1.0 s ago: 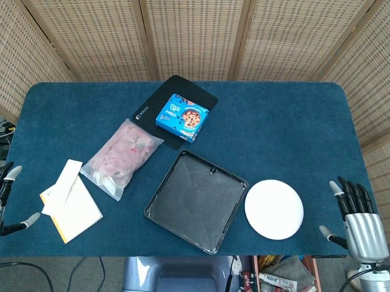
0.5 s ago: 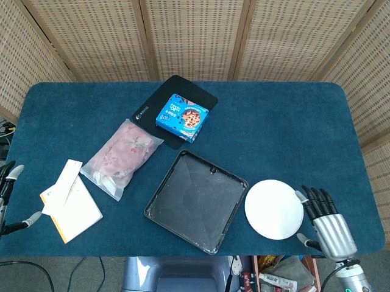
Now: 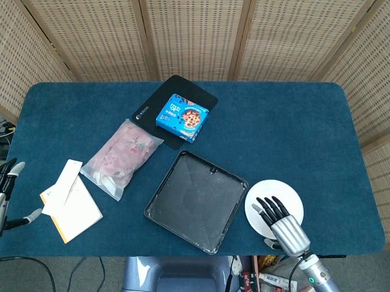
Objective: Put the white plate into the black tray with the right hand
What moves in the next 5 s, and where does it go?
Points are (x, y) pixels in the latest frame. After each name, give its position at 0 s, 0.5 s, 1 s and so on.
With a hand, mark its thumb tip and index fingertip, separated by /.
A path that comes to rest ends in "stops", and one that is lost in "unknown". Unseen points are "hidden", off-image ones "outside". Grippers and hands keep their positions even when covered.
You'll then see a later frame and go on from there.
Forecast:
white plate: (274, 209) (274, 209) (275, 205) (280, 196) (285, 189) (290, 176) (266, 164) (196, 168) (186, 191) (185, 198) (192, 201)
left robot hand: (41, 210)/(24, 163) (41, 210)/(24, 163) (42, 211)/(26, 164) (42, 211)/(26, 164) (43, 212)/(28, 165) (44, 212)/(30, 165) (44, 209)/(30, 163) (46, 206)/(34, 161) (45, 204)/(31, 159) (48, 206)/(36, 160) (49, 207)/(38, 161)
right robot hand: (265, 240)/(253, 205) (261, 242)/(248, 209) (265, 233)/(255, 208) (275, 219)/(270, 202) (285, 208)/(283, 199) (294, 190)/(294, 186) (278, 174)/(275, 171) (213, 178)/(204, 173) (196, 196)/(186, 193) (192, 198)/(178, 190) (217, 196)/(200, 182)

